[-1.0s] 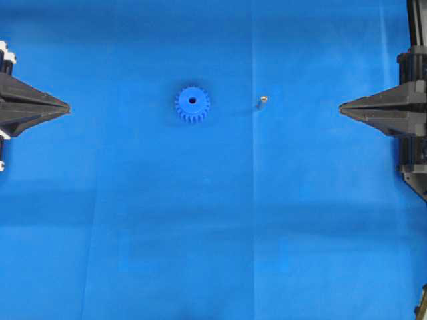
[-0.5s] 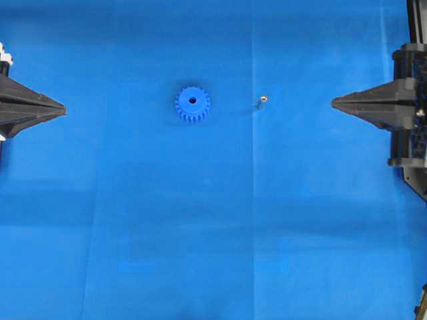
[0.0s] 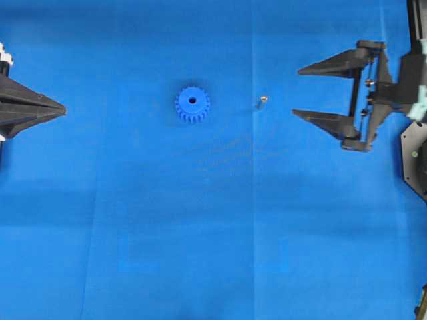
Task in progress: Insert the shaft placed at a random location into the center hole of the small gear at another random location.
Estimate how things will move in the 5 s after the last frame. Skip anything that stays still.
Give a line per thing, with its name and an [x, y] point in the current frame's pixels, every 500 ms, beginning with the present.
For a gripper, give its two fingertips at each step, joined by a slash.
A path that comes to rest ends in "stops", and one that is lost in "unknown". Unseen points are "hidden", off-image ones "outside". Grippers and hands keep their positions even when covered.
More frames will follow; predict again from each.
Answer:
small metal shaft: [262, 102] [262, 102] [262, 102] [263, 101] [264, 98] [267, 94] [241, 89] [208, 84] [191, 85] [191, 92] [191, 96]
robot's right gripper: [300, 112]/[307, 72] [270, 111]/[280, 81] [262, 113]/[273, 86] [267, 101]/[268, 97] [267, 100]/[269, 97] [272, 93]/[273, 89] [255, 89]/[256, 86] [203, 82]/[205, 79] [191, 83]/[193, 79] [192, 92]/[193, 89] [192, 94]/[193, 90]

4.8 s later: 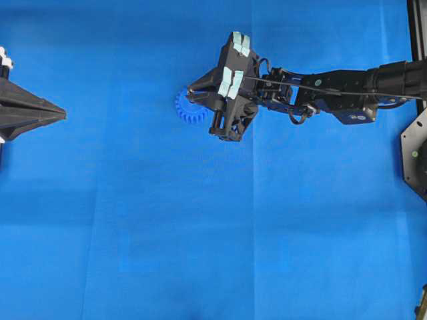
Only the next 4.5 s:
small metal shaft: [191, 94] [191, 98] [191, 99] [191, 103] stops
robot's right gripper: [192, 93]/[193, 90] [192, 97]/[194, 94] [193, 99]/[195, 96] [192, 108]/[199, 90] [189, 115]/[202, 82] [189, 99]/[202, 62] [193, 95]/[206, 56] [228, 106]/[240, 67] [255, 109]/[266, 69] [255, 109]/[266, 69]

